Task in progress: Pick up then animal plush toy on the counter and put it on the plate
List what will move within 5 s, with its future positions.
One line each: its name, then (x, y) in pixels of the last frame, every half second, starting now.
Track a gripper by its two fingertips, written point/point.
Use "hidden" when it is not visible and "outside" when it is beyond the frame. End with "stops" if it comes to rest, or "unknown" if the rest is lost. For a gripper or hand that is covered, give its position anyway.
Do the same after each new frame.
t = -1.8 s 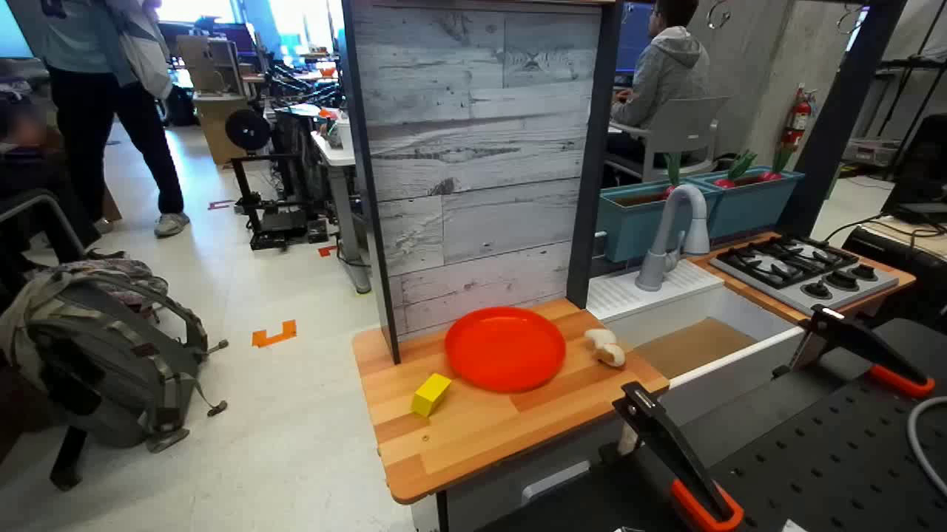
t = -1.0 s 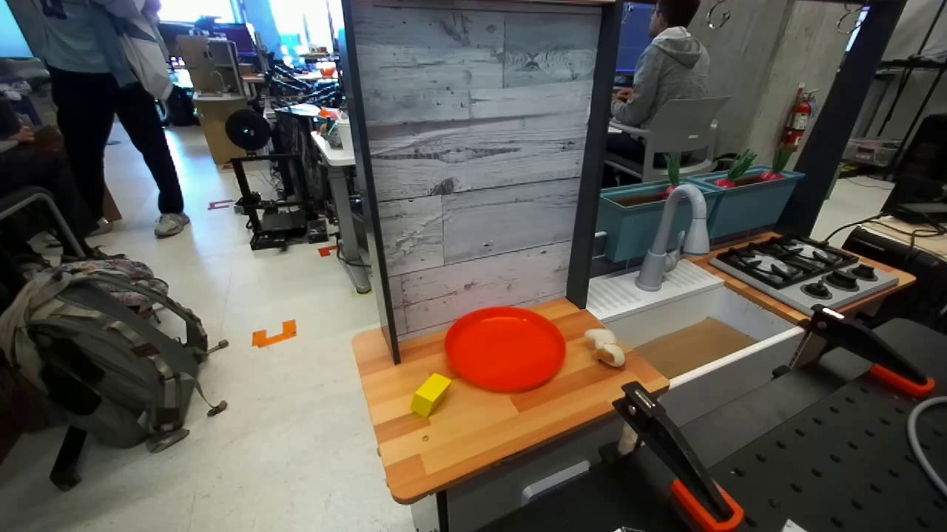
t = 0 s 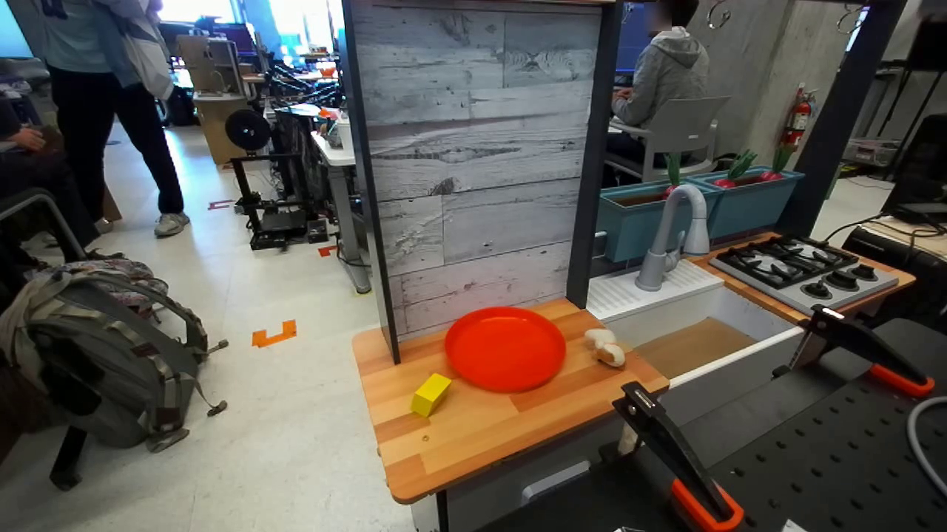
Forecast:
gripper: outside/(940, 67) (886, 205)/(799, 232) (860, 304)/(782, 335) (845, 311)/(770, 341) (845, 311)/(770, 341) (845, 311)/(770, 341) (840, 307)/(763, 334) (800, 280)/(726, 303) (735, 274)/(672, 298) (685, 313)/(628, 332) (668, 339)/(613, 353)

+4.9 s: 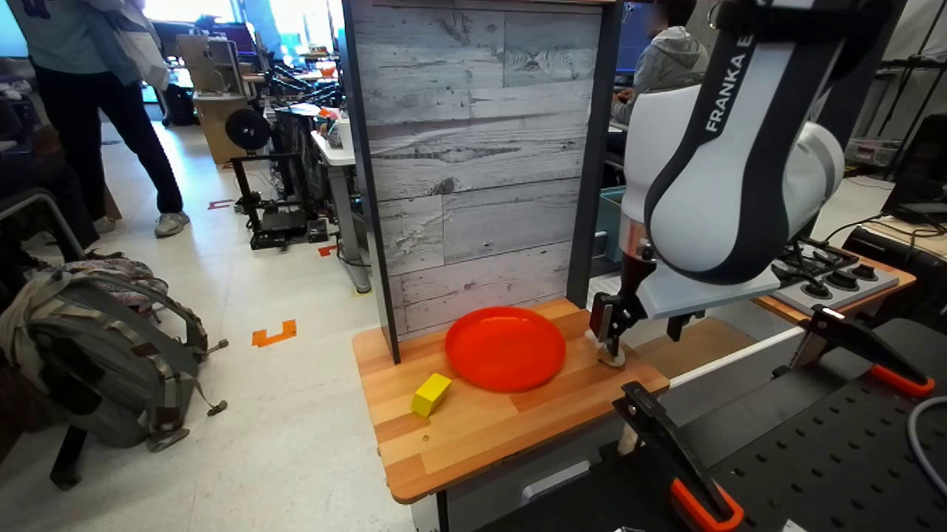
white and brown plush toy: (605, 347) (609, 345) (612, 343) (614, 341) (615, 341) (616, 340) (616, 339) (618, 335) (614, 330) (592, 321) (564, 314)
gripper: (670, 337)/(614, 352) (651, 349)/(616, 358) (637, 353)/(633, 354) (634, 352)/(634, 352) (646, 339)/(620, 350) (652, 320)/(608, 343) (648, 319)/(605, 339) (639, 330)/(614, 341) (625, 329)/(619, 332) (604, 326)/(599, 327) (569, 308)/(564, 310)

